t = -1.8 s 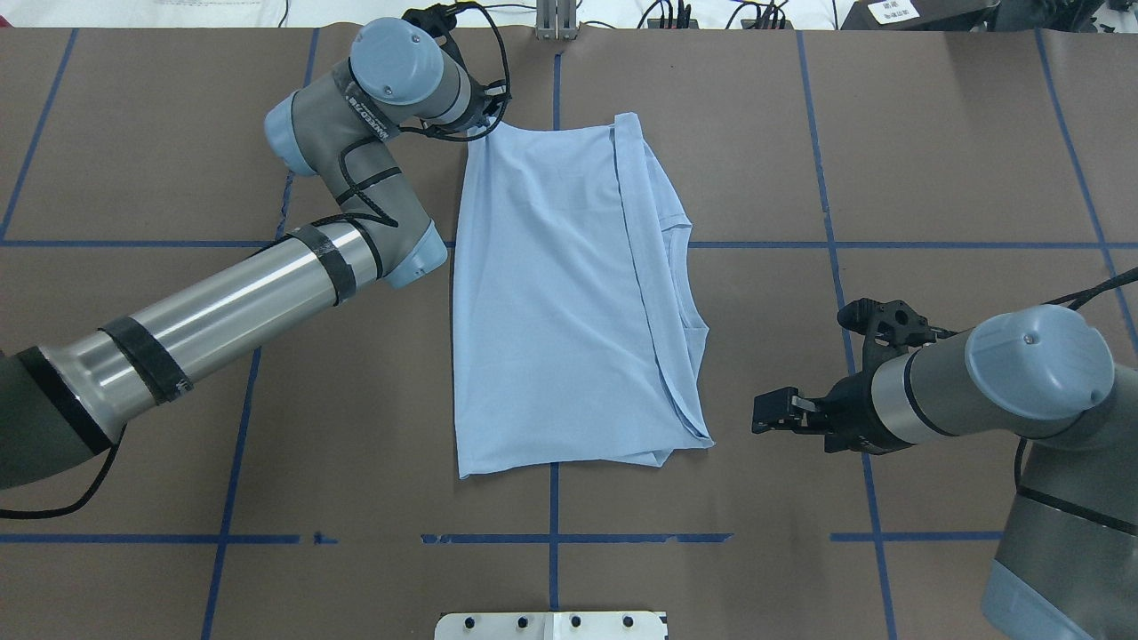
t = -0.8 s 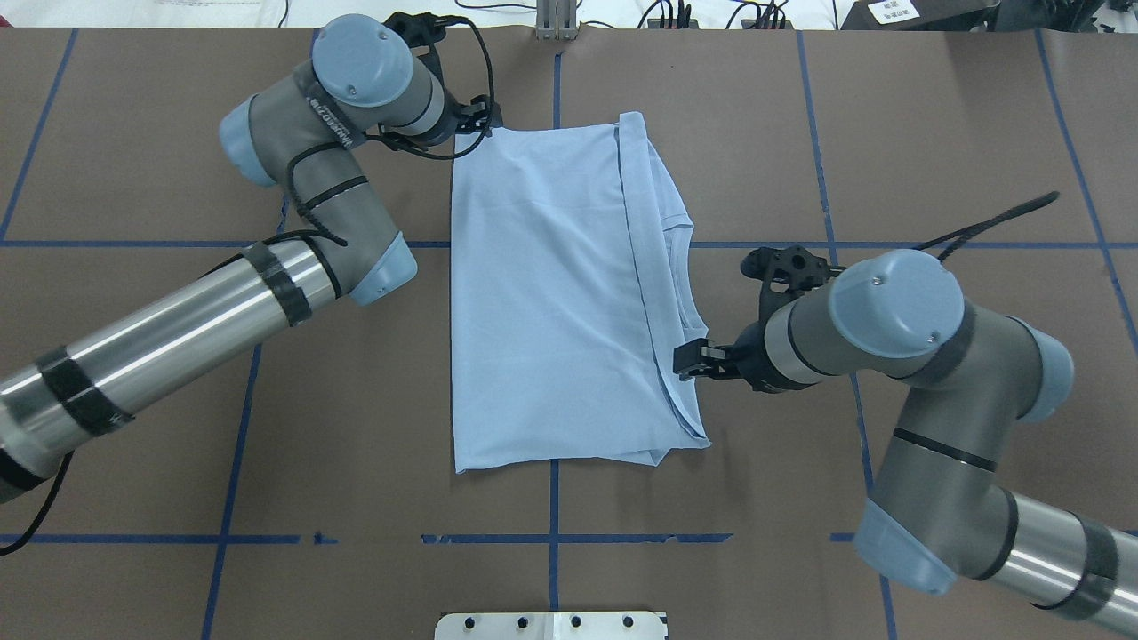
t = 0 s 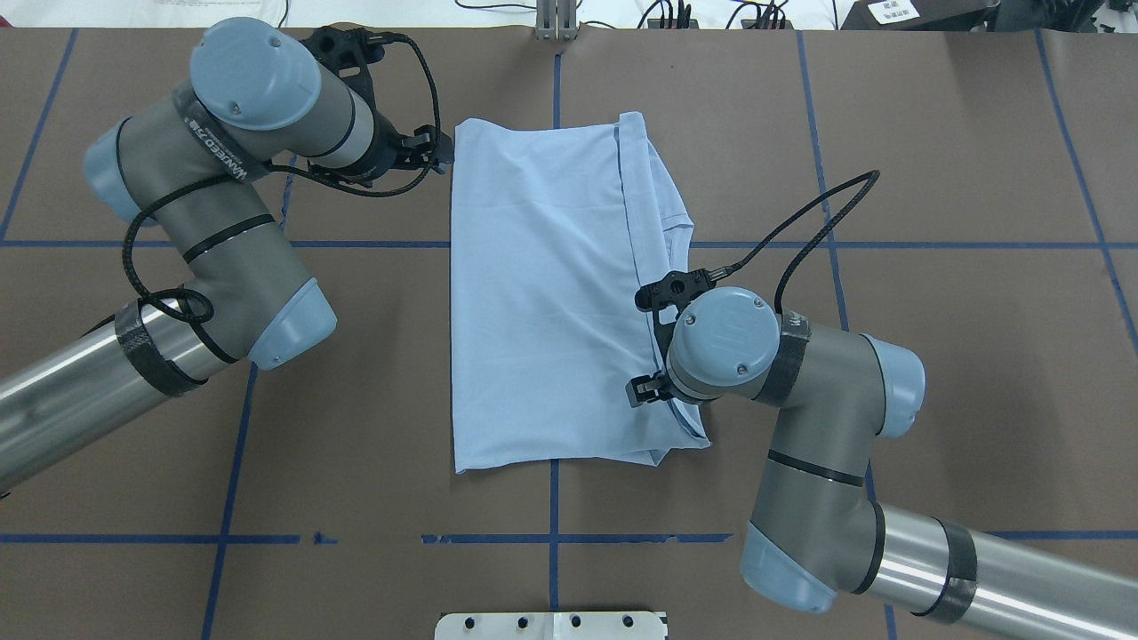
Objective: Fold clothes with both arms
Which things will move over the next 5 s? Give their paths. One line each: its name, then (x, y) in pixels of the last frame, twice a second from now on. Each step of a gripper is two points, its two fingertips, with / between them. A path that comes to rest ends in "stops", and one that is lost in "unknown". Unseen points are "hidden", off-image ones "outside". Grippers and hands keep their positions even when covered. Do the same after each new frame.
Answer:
robot's left gripper: (372, 179)/(439, 167) (374, 188)/(441, 176) (378, 195)/(444, 183) (383, 201)/(448, 190) (392, 212)/(457, 200) (396, 215)/(462, 203) (387, 232)/(452, 219) (411, 369)/(474, 341) (445, 489)/(501, 445) (439, 497)/(490, 456) (438, 493)/(482, 457)
robot's right gripper: (652, 394)/(716, 375) (664, 403)/(724, 379) (672, 403)/(732, 376) (685, 392)/(745, 365) (719, 386)/(778, 358) (737, 355)/(797, 327) (676, 319)/(737, 293) (662, 340)/(729, 322) stops

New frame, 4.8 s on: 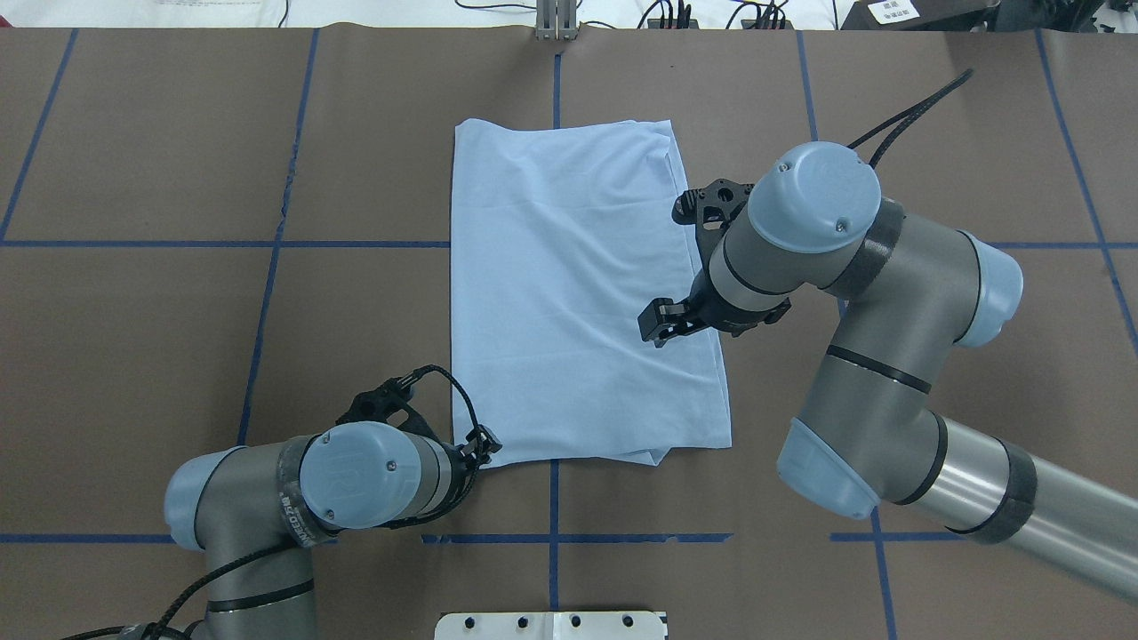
robot's left gripper: (437, 494)/(484, 456) (440, 489)/(480, 456) (446, 480)/(481, 452) (451, 474)/(481, 450) (455, 467)/(478, 448) (468, 457)/(470, 456) stops
robot's right gripper: (659, 341)/(728, 330) (658, 339)/(727, 328) (662, 340)/(731, 330) (665, 340)/(734, 330) (668, 341)/(737, 332) (670, 342)/(739, 332) (664, 349)/(734, 350) (631, 393)/(701, 416) (623, 428)/(687, 459) (631, 426)/(692, 456) (635, 428)/(696, 458)

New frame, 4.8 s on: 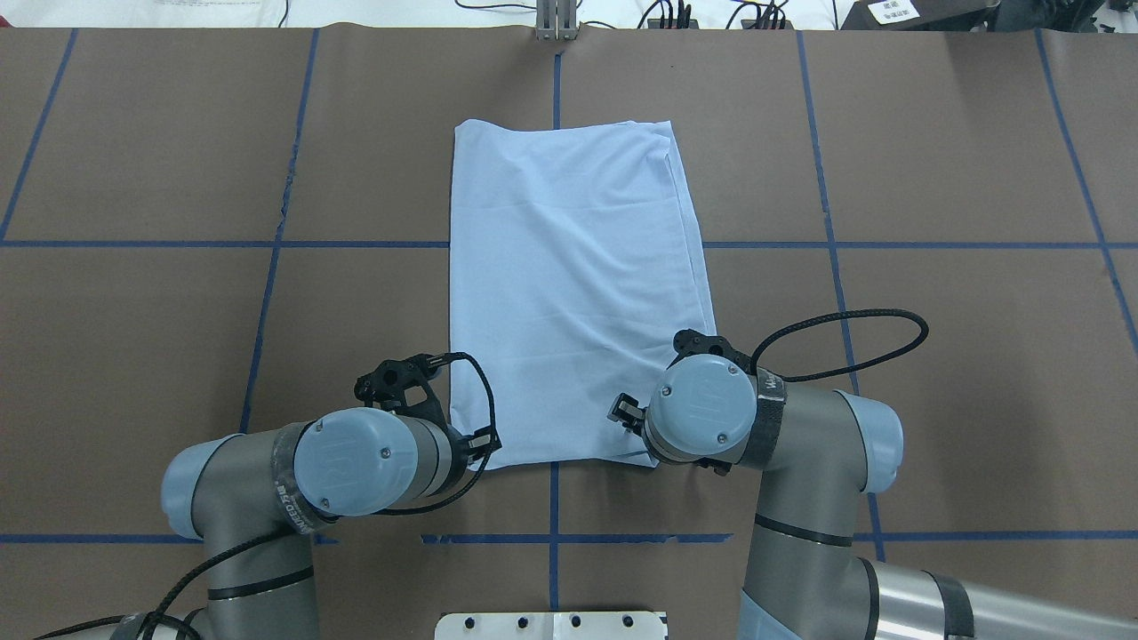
light blue shirt: (580, 297) (580, 297) (580, 297) (580, 299) (581, 301) (581, 307) (573, 361) (568, 400) (572, 370) (576, 340) (577, 318)
robot's left gripper: (465, 455)/(467, 454) (465, 453)/(467, 453) (464, 451)/(466, 450) (464, 450)/(466, 450) (466, 451)/(467, 450) (467, 454)/(469, 453) (427, 486)/(429, 486) (427, 559)/(430, 558) (456, 467)/(459, 467) (469, 364)/(470, 363) (471, 289)/(472, 288)
robot's right gripper: (634, 426)/(695, 457) (635, 431)/(696, 461) (642, 438)/(683, 458) (647, 441)/(673, 453) (655, 436)/(659, 438) (644, 438)/(648, 440) (630, 495)/(634, 497) (622, 552)/(626, 554) (639, 446)/(643, 448) (632, 363)/(636, 365) (637, 290)/(640, 292)

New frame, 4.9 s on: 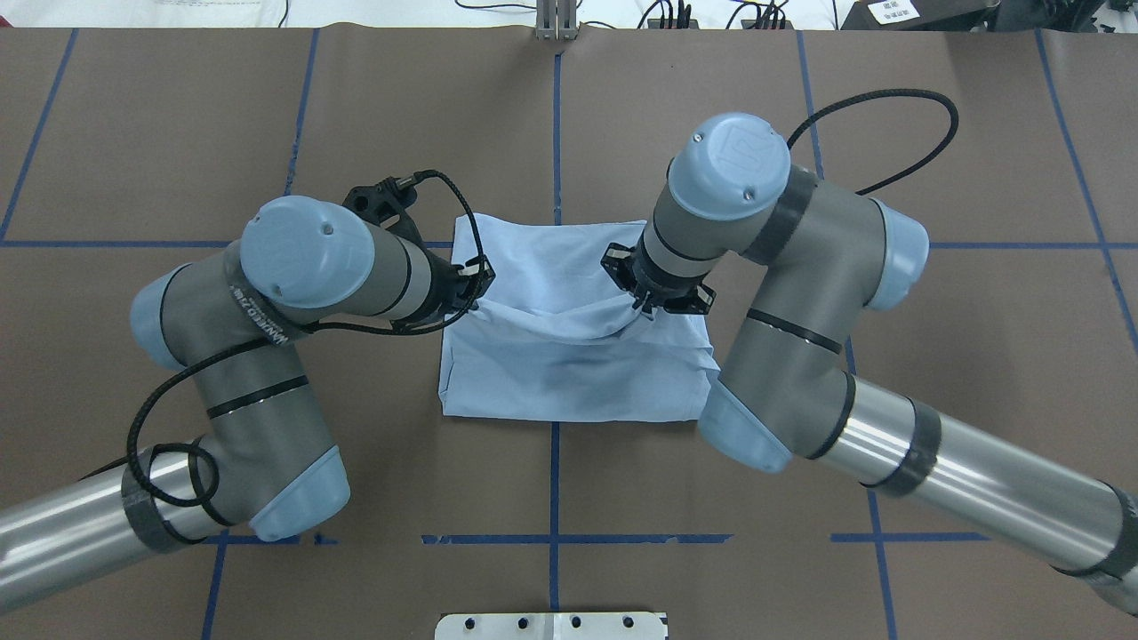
light blue shirt: (576, 324) (579, 294) (580, 283) stops
robot's left gripper: (469, 303)/(471, 302) (461, 213)/(462, 212) (444, 194)/(480, 170) (414, 209)/(469, 178) (369, 219)/(427, 188) (373, 211)/(432, 179) (376, 208)/(435, 175) stops
robot's right gripper: (639, 306)/(643, 308) (640, 227)/(646, 230) (629, 188)/(673, 205) (618, 194)/(680, 213) (621, 234)/(685, 241) (634, 243)/(696, 241) (629, 239)/(691, 233) (652, 220)/(712, 211) (677, 200)/(736, 189) (639, 201)/(700, 191) (623, 214)/(685, 206)

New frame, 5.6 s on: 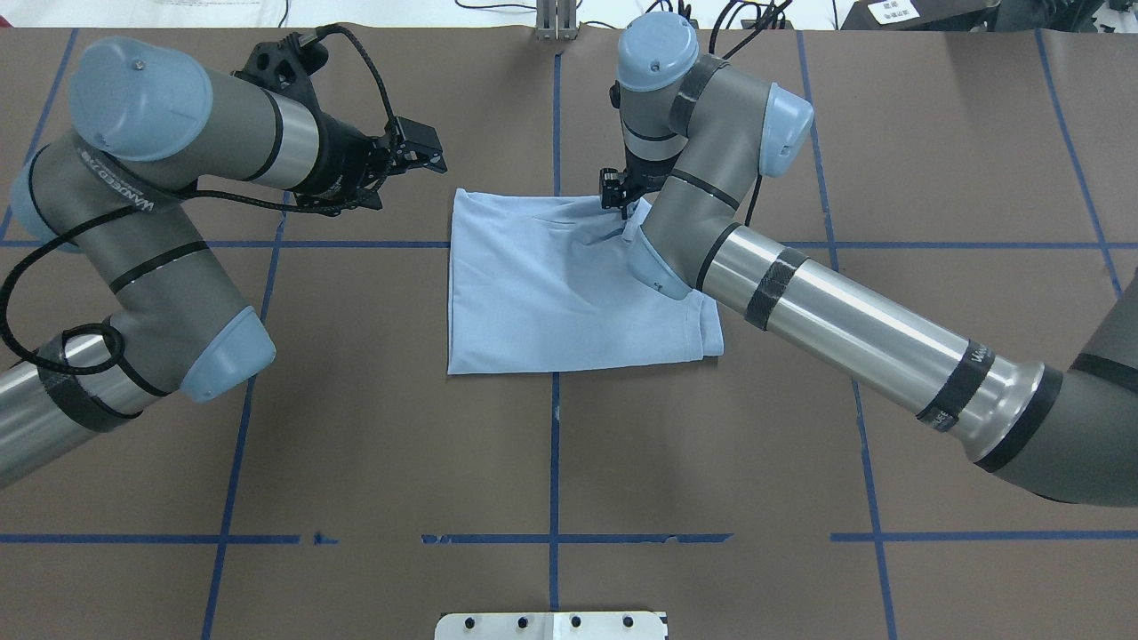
robot's left gripper: (381, 198)/(441, 165) (383, 197)/(442, 164) (383, 198)/(443, 164) (384, 198)/(444, 165) (373, 205)/(434, 172) (286, 209)/(358, 190) (116, 141)/(197, 143) outside outside outside outside
robot's right gripper: (627, 215)/(686, 204) (636, 211)/(694, 199) (654, 197)/(712, 182) (680, 192)/(736, 172) (701, 158)/(761, 139) (816, 150)/(882, 138) (995, 183)/(1063, 172) outside outside outside outside

